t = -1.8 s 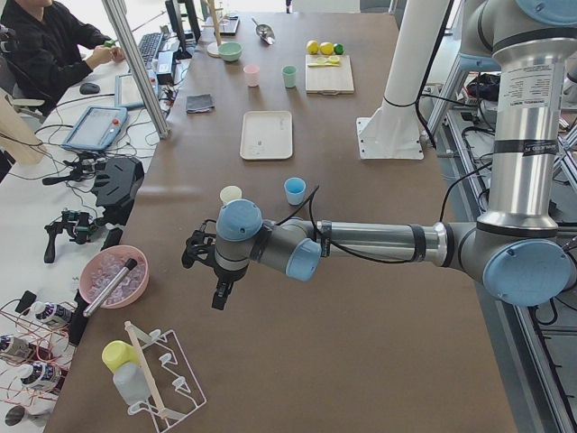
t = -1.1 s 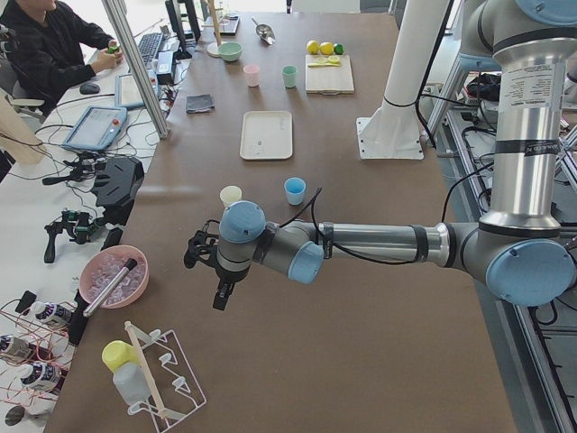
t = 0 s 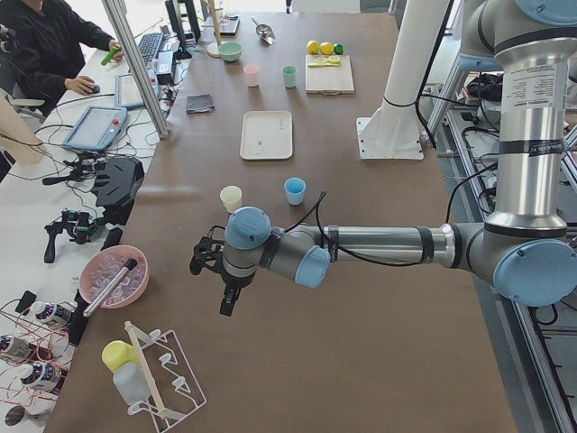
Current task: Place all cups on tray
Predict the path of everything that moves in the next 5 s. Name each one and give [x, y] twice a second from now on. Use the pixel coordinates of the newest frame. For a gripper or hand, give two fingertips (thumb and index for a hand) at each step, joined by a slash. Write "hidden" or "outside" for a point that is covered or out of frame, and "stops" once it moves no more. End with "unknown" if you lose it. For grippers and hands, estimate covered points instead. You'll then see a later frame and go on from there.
hand on the left: [91, 91]/[97, 87] [91, 91]/[98, 87] [92, 91]/[98, 87] [92, 91]/[98, 87] [99, 84]/[106, 80] [118, 62]/[127, 59] [138, 41]/[148, 39] [116, 63]/[125, 60] [89, 91]/[97, 87] stops
robot's left gripper: [227, 308]/[238, 277] [236, 311]/[246, 280] [236, 301]/[247, 271] [239, 271]/[251, 242] [249, 230]/[254, 202] [263, 210]/[265, 185] [266, 209]/[268, 184] [277, 205]/[279, 182] stops
robot's right gripper: [289, 16]/[289, 11] [289, 16]/[289, 11] [289, 16]/[290, 11] [287, 15]/[288, 10] [283, 17]/[286, 12] [278, 34]/[282, 29] [282, 57]/[284, 51] [284, 63]/[287, 57] [285, 68]/[287, 61] [289, 71]/[291, 64] [291, 75]/[293, 69]

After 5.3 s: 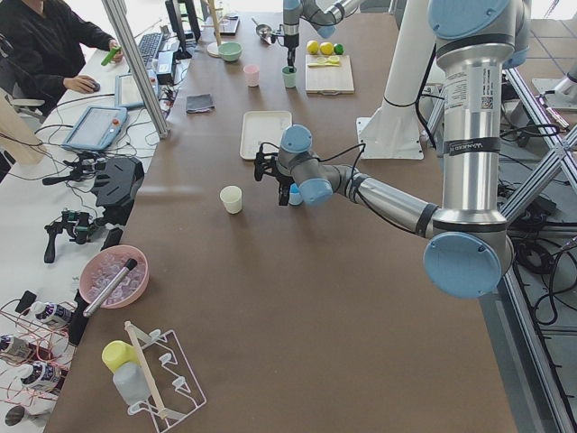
blue cup: [295, 190] [295, 190] [294, 191] [294, 191] [293, 188] [290, 179] [287, 169] [285, 161] [283, 152] [280, 143] [280, 135]
green cup: [289, 77] [286, 71] [283, 74] [280, 79] [279, 84] [282, 91] [284, 98] [282, 103] [278, 107] [274, 112] hidden
robot's left gripper: [281, 202]/[282, 179] [281, 203]/[283, 180] [288, 202]/[290, 180] [297, 203]/[299, 183] [295, 205]/[297, 189] [293, 195]/[293, 194] [288, 178]/[288, 177] [284, 163]/[284, 162] [283, 159]/[283, 158] [281, 151]/[281, 150] [282, 140]/[282, 139]
robot's right gripper: [292, 74]/[292, 73] [289, 68]/[289, 68] [282, 70]/[282, 70] [280, 75]/[280, 75] [281, 81]/[282, 81] [284, 88]/[285, 87] [287, 96]/[287, 95] [283, 102]/[284, 102] [280, 106]/[280, 106] [274, 106]/[276, 103] [265, 89]/[271, 82]

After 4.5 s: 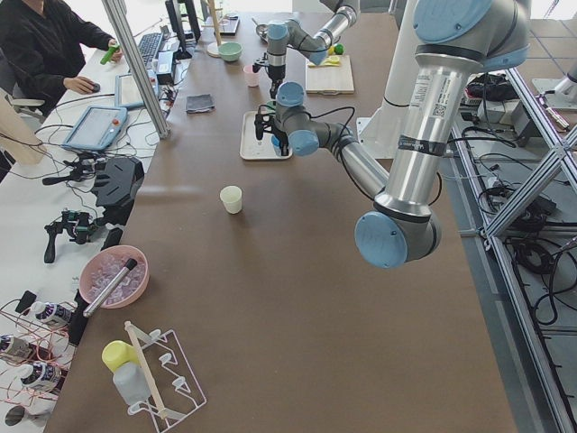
hand on the left: [91, 91]/[97, 87] [91, 91]/[97, 87] [91, 91]/[97, 87] [91, 91]/[97, 87] [91, 91]/[97, 87] [91, 91]/[97, 87] [91, 91]/[97, 87] [91, 91]/[97, 87] [91, 91]/[97, 87] [91, 91]/[97, 87] [79, 85]/[84, 83]
robot's left gripper: [281, 151]/[281, 150] [282, 140]/[282, 140] [278, 141]/[278, 140] [281, 142]/[281, 141] [282, 143]/[282, 142] [281, 146]/[281, 135] [274, 140]/[275, 123] [264, 137]/[266, 118] [251, 142]/[255, 124] [240, 158]/[246, 138] [237, 182]/[245, 163]
robot's right gripper: [274, 106]/[276, 103] [265, 89]/[271, 83] [261, 72]/[266, 64] [257, 59]/[261, 51] [254, 56]/[258, 47] [253, 58]/[257, 49] [249, 65]/[253, 56] [251, 71]/[255, 62] [255, 75]/[257, 68] [255, 71]/[255, 71] [252, 63]/[252, 63]

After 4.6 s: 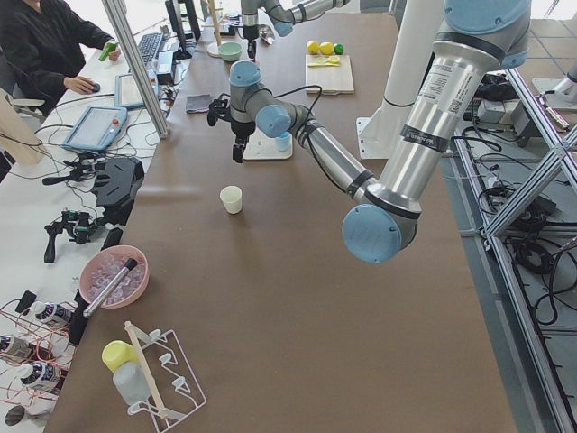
pink cup: hidden hidden hidden [247, 74] [249, 81] [251, 90] [252, 99] hidden hidden hidden hidden
pale yellow cup: [232, 199] [232, 199] [232, 199] [232, 199] [232, 198] [230, 183] [228, 168] [234, 147] [242, 139] [249, 138] [257, 137]
hand on the left: [91, 91]/[97, 87] [74, 83]/[79, 82] [56, 74]/[61, 77] [44, 69]/[48, 74] [51, 75]/[56, 80] [51, 77]/[58, 84] [51, 80]/[59, 88] [59, 87]/[64, 92] [57, 85]/[61, 88] [50, 77]/[55, 82] [42, 69]/[49, 75]
robot's left gripper: [239, 162]/[246, 142] [235, 190]/[243, 170] [222, 203]/[230, 183] [219, 207]/[226, 188] [224, 213]/[231, 195] [230, 209]/[233, 202] [226, 181]/[226, 180] [233, 151]/[233, 151] [242, 144]/[242, 144] [253, 139]/[253, 139] [257, 141]/[257, 140]
robot's right gripper: [254, 68]/[254, 67] [250, 63]/[251, 62] [250, 65]/[250, 64] [251, 73]/[252, 72] [252, 78]/[252, 78] [254, 86]/[254, 86] [255, 94]/[255, 94] [256, 103]/[256, 103] [252, 109]/[255, 105] [242, 97]/[250, 90] [240, 86]/[247, 79]

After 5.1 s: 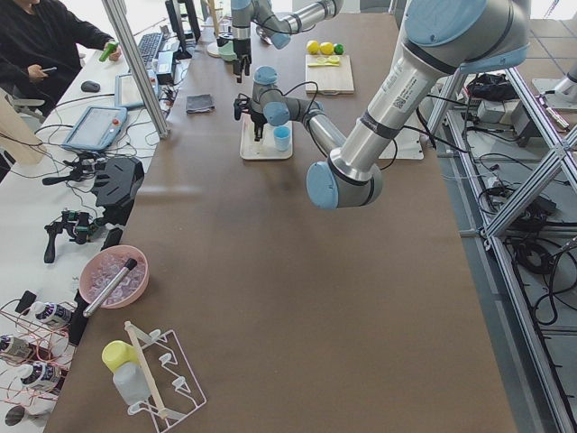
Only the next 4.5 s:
hand on the left: [41, 68]/[48, 74] [60, 60]/[66, 68] [79, 53]/[85, 61] [97, 46]/[104, 55] [110, 49]/[117, 54] [113, 50]/[120, 54] stops
robot's left gripper: [257, 141]/[257, 141] [259, 144]/[259, 144] [255, 143]/[256, 133] [238, 153]/[243, 136] [222, 188]/[228, 169] [223, 226]/[228, 204] [220, 266]/[229, 242] [221, 297]/[233, 268] [228, 304]/[239, 273] [230, 305]/[240, 274]
robot's right gripper: [240, 85]/[247, 78] [239, 80]/[246, 73] [239, 73]/[246, 66] [249, 61]/[254, 52] [265, 45]/[267, 37] [275, 29]/[275, 21] [284, 20]/[283, 12] stops

